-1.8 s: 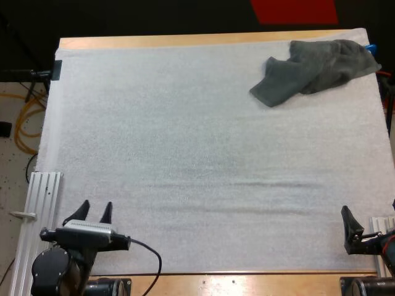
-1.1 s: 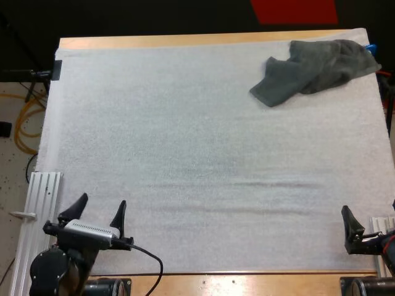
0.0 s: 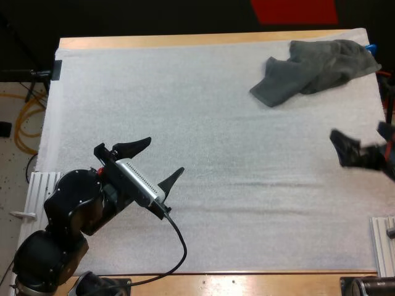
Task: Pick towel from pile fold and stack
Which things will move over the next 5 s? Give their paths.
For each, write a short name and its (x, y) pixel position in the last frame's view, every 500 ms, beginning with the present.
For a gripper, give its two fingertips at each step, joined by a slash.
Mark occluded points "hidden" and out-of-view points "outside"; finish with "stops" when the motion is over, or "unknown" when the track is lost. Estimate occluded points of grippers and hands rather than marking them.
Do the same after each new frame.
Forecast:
dark grey towel: (296, 72) (296, 72) (296, 72) (302, 56) (319, 39) (319, 97) (267, 145) (219, 156) (207, 160) stops
robot's left gripper: (152, 144)/(182, 169) (155, 137)/(186, 158) (155, 136)/(186, 158) (155, 136)/(185, 157) (145, 127)/(179, 146) (124, 163)/(157, 180) (123, 168)/(157, 184) (123, 168)/(157, 184) (122, 181)/(154, 196) stops
robot's right gripper: (334, 136)/(383, 116) (302, 87)/(340, 82) (290, 69)/(318, 81) (297, 64)/(298, 64) (328, 14)/(329, 13) (322, 87)/(324, 86) (270, 149)/(272, 147) (240, 155)/(265, 137) (248, 178)/(270, 161) (249, 159)/(271, 158) (237, 161)/(255, 164)

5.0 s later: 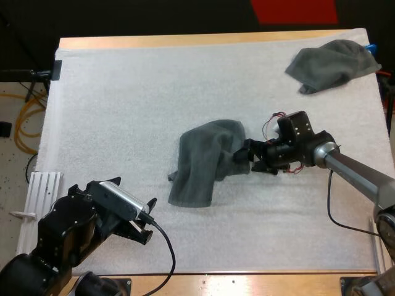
dark grey towel: (207, 160) (212, 161) (223, 164) (246, 181) (249, 157) (295, 130) (270, 157) (246, 172) (234, 176) stops
robot's left gripper: (121, 183)/(154, 198) (121, 183)/(154, 198) (133, 186)/(163, 203) (152, 182)/(180, 198) (149, 173)/(178, 189) (141, 177)/(170, 195) (141, 177)/(170, 195) (137, 172)/(167, 191) (135, 172)/(166, 190) (133, 179)/(164, 195) (134, 180)/(164, 196)
robot's right gripper: (237, 161)/(255, 164) (244, 167)/(250, 168) (278, 175)/(279, 175) (291, 202)/(292, 202) (271, 127)/(272, 127) (318, 83)/(319, 82) (239, 159)/(240, 158) (183, 174)/(184, 174) (170, 176)/(185, 164) (249, 188)/(270, 171) (276, 206)/(297, 200)

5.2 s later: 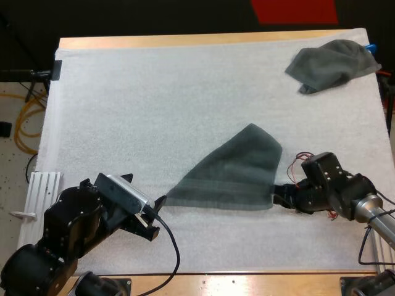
dark grey towel: (234, 176) (234, 176) (234, 176) (239, 179) (245, 182) (248, 184) (248, 184) (247, 177) (237, 163) (224, 205) (216, 211)
robot's left gripper: (134, 180)/(164, 196) (134, 180)/(164, 196) (134, 180)/(164, 196) (140, 181)/(170, 196) (171, 194)/(197, 201) (184, 204)/(208, 207) (199, 217)/(216, 216) (207, 197)/(207, 197) (193, 150)/(193, 150) (180, 194)/(180, 194) (181, 170)/(181, 170)
robot's right gripper: (276, 200)/(291, 199) (267, 203)/(279, 204) (262, 201)/(268, 202) (289, 206)/(290, 206) (301, 207)/(301, 207) (301, 207)/(302, 207) (301, 207)/(302, 207) (295, 187)/(295, 187) (301, 137)/(302, 136) (286, 191)/(286, 191) (283, 170)/(284, 170)

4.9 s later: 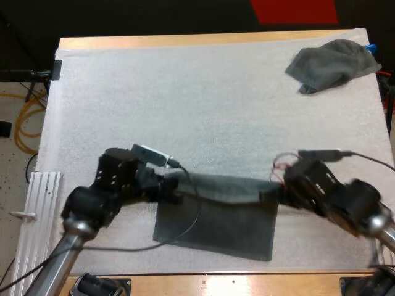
dark grey towel: (217, 216) (213, 191) (210, 184) (210, 182) (210, 179) (210, 179) (210, 179) (210, 179) (212, 180) (214, 181) (215, 183)
robot's left gripper: (177, 180)/(177, 180) (177, 145)/(178, 145) (173, 134)/(177, 134) (174, 103)/(188, 104) (152, 110)/(172, 117) (125, 159)/(150, 168) (127, 196)/(155, 204) (130, 205)/(158, 212) (131, 205)/(158, 212) (153, 216)/(177, 217) (158, 215)/(182, 213)
robot's right gripper: (284, 184)/(285, 184) (272, 142)/(272, 142) (261, 130)/(268, 129) (252, 103)/(270, 98) (278, 114)/(300, 104) (285, 188)/(307, 176) (277, 226)/(297, 224) (254, 222)/(270, 224) (257, 223)/(258, 223) (268, 229)/(268, 229) (268, 229)/(269, 229)

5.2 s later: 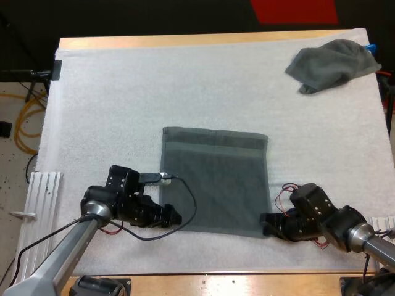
dark grey towel: (215, 183) (215, 183) (215, 183) (214, 186) (213, 189) (212, 188) (213, 173) (211, 169) (210, 163) stops
robot's left gripper: (160, 218)/(183, 214) (166, 216)/(183, 213) (163, 216)/(180, 213) (172, 221)/(186, 215) (173, 227)/(174, 227) (175, 212)/(175, 212) (183, 165)/(183, 164) (171, 158)/(172, 158) (167, 146)/(179, 139) (159, 121)/(174, 121) (138, 154)/(162, 159)
robot's right gripper: (268, 229)/(269, 229) (268, 229)/(269, 229) (268, 229)/(269, 229) (265, 227)/(265, 227) (263, 223)/(263, 223) (264, 213)/(264, 213) (270, 170)/(270, 170) (261, 155)/(262, 155) (248, 133)/(265, 134) (258, 124)/(280, 117) (290, 153)/(316, 144)

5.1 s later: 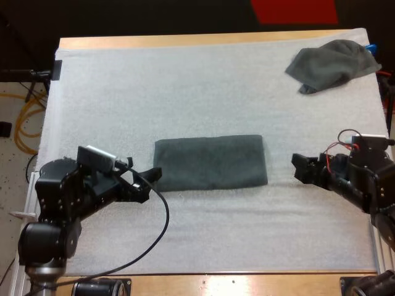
dark grey towel: (210, 163) (210, 163) (210, 163) (210, 163) (210, 163) (243, 168) (264, 172) (253, 172) (245, 172) stops
robot's left gripper: (135, 161)/(160, 166) (133, 162)/(158, 166) (144, 169)/(169, 175) (144, 169)/(169, 175) (144, 170)/(169, 175) (145, 170)/(169, 175) (145, 170)/(169, 175) (145, 170)/(169, 175) (145, 170)/(169, 175) (145, 170)/(169, 175) (152, 169)/(175, 171)
robot's right gripper: (295, 159)/(322, 151) (291, 156)/(313, 152) (274, 162)/(294, 161) (256, 160)/(274, 160) (249, 164)/(262, 164) (273, 169)/(273, 169) (321, 168)/(321, 167) (264, 160)/(264, 160) (237, 166)/(237, 166) (216, 162)/(235, 157) (247, 155)/(274, 141)

